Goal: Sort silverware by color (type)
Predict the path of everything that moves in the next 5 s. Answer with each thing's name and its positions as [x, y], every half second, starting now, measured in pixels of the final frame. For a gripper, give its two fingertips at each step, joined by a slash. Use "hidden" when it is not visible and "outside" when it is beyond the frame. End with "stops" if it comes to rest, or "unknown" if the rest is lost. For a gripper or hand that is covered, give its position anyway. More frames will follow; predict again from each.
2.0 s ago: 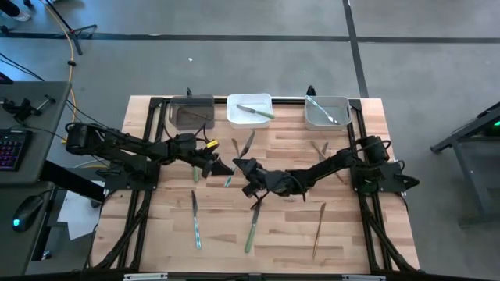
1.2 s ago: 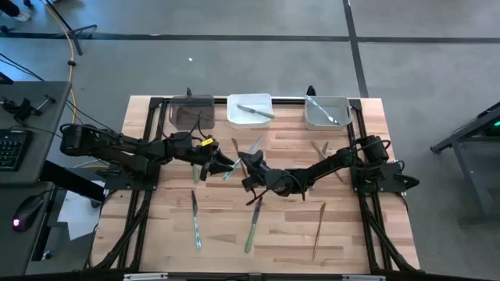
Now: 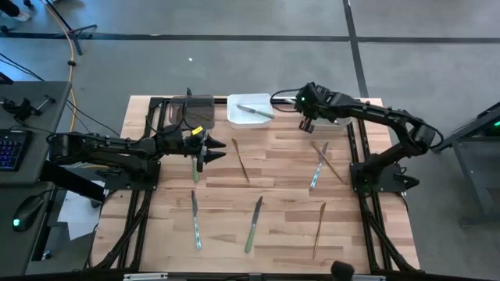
blue-handled knife: [306, 105] [319, 105] hidden hidden [322, 109] stops
slim copper knife: [327, 162] [327, 162] [327, 162] [327, 162] [327, 162] [326, 162] [318, 163] [310, 164] [301, 165] [284, 163] [268, 162]
robot's left gripper: [226, 147]/[226, 154] [227, 152]/[226, 160] [227, 151]/[226, 159] [227, 151]/[226, 159] [227, 151]/[226, 159] [227, 151]/[226, 159] [227, 153]/[226, 162] [226, 156]/[226, 163] [234, 166]/[234, 173] [249, 165]/[248, 174] [260, 166]/[256, 171]
robot's right gripper: [308, 109]/[308, 109] [319, 107]/[319, 107] [323, 109]/[324, 109] [319, 105]/[324, 101] [319, 134]/[322, 132] [322, 160]/[326, 157] [328, 168]/[333, 165] [322, 163]/[322, 163] [289, 159]/[289, 159] [275, 163]/[275, 163] [265, 168]/[265, 167]

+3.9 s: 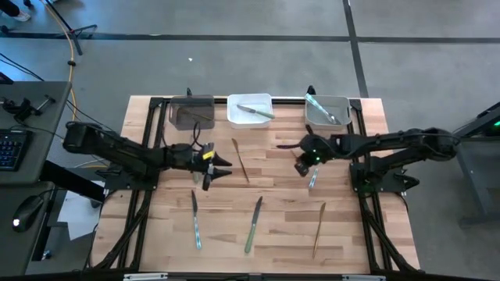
slim copper knife: [304, 165] [288, 164] [271, 162] [260, 163] [257, 165] [258, 168] [249, 162] [234, 152] [218, 141] stops
robot's left gripper: [232, 166]/[232, 172] [246, 165]/[246, 175] [257, 166]/[254, 172] [263, 162]/[259, 166] [260, 163]/[258, 165] [259, 164]/[259, 164] [242, 155]/[242, 155] [221, 135]/[221, 135] [219, 138]/[219, 138] stops
robot's right gripper: [296, 160]/[296, 160] [278, 162]/[278, 162] [266, 167]/[266, 167] [262, 169]/[262, 169] [260, 172]/[260, 172] [260, 171]/[260, 171] [269, 167]/[271, 160] [258, 158]/[260, 150] [240, 149]/[241, 141] [232, 149]/[232, 149] [231, 149]/[231, 148]

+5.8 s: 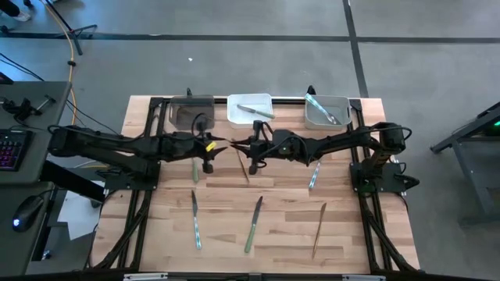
slim copper knife: [218, 138] [219, 139] [220, 139] [208, 125] hidden hidden hidden hidden [195, 114] stops
robot's left gripper: [226, 140]/[227, 146] [236, 135]/[237, 142] [239, 141]/[239, 142] [217, 124]/[217, 125] [198, 107]/[198, 107] [199, 112]/[199, 113] [197, 109]/[197, 114] [204, 121]/[204, 122] [219, 149]/[219, 149] [233, 172]/[233, 172] [236, 179]/[236, 179]
robot's right gripper: [231, 143]/[231, 143] [231, 142]/[231, 142] [231, 142]/[231, 142] [240, 135]/[241, 131] [241, 136]/[242, 135] [242, 136]/[242, 136] [242, 136]/[242, 136] [250, 148]/[250, 148] [258, 170]/[258, 170] [264, 193]/[264, 192] [259, 224]/[256, 217]

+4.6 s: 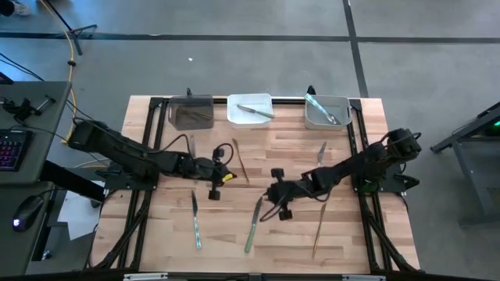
green-handled knife: [254, 225] [254, 225] hidden hidden hidden [251, 197] [242, 174] [234, 152] [229, 139] stops
robot's left gripper: [236, 176]/[236, 176] [234, 176]/[234, 176] [232, 171]/[232, 171] [232, 170]/[232, 170] [232, 168]/[232, 168] [226, 165]/[226, 165] [226, 162]/[226, 162] [232, 155]/[233, 157] [228, 155]/[228, 156] [219, 139]/[219, 143] [221, 136]/[220, 142]
robot's right gripper: [264, 200]/[264, 197] [257, 228]/[254, 221] [254, 234]/[250, 229] [254, 231]/[252, 228] [253, 217]/[252, 216] [249, 196]/[249, 195] [260, 139]/[260, 139] [254, 140]/[254, 140] [256, 145]/[256, 145] [267, 148]/[267, 148] [268, 153]/[268, 153]

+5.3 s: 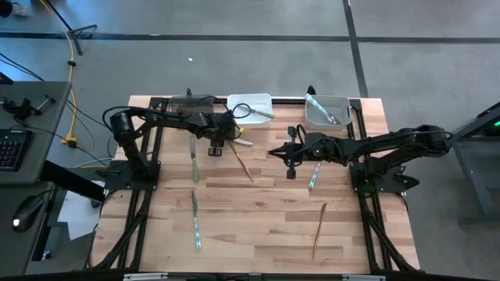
green-handled knife: [230, 138] [227, 143] [228, 145] [230, 149] [235, 156] [237, 159] [237, 157] [237, 156] [243, 154] [250, 151] [259, 143]
slim copper knife: [241, 161] [240, 161] [240, 162] [240, 163] [239, 163] [239, 164] [239, 165] [240, 165] [241, 167] [242, 170] [245, 173]
robot's left gripper: [222, 134]/[221, 140] [219, 142]/[219, 146] [219, 136]/[218, 143] [216, 144]/[215, 147] [218, 158]/[218, 159] [224, 156]/[224, 156] [219, 151]/[219, 156] [215, 150]/[214, 155] [214, 154]/[214, 154] [220, 159]/[220, 160] [246, 158]/[246, 159]
robot's right gripper: [269, 153]/[269, 153] [269, 153]/[269, 153] [269, 154]/[269, 154] [270, 155]/[270, 155] [273, 160]/[273, 160] [275, 162]/[275, 162] [275, 162]/[275, 162] [275, 162]/[275, 162] [275, 162]/[275, 162] [276, 163]/[276, 163] [275, 167]/[276, 163]

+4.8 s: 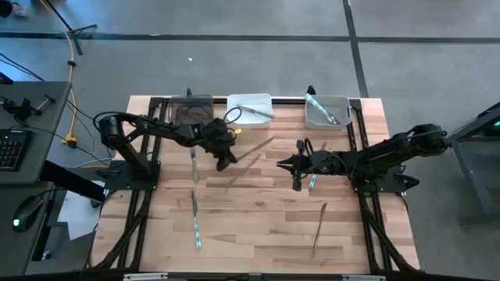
green-handled knife: [255, 149] [265, 135] [267, 133] [269, 136] [267, 137] [266, 124] [260, 118] [256, 114] stops
slim copper knife: [243, 172] [248, 174] [251, 170] [250, 166] [250, 164] [245, 162] [243, 164] [242, 167] [243, 170] [244, 173] [247, 174]
robot's left gripper: [236, 162]/[236, 162] [251, 156]/[251, 156] [255, 157]/[255, 157] [255, 159]/[255, 159] [257, 152]/[256, 155] [240, 145]/[241, 150] [231, 142]/[231, 149] stops
robot's right gripper: [276, 165]/[276, 164] [268, 164]/[269, 158] [260, 150]/[259, 147] [256, 146]/[255, 145] [256, 145]/[255, 144] [256, 127]/[256, 127] [256, 106]/[256, 106] [245, 94]/[245, 94] [240, 96]/[241, 96] [240, 101]/[241, 100] [241, 105]/[241, 105]

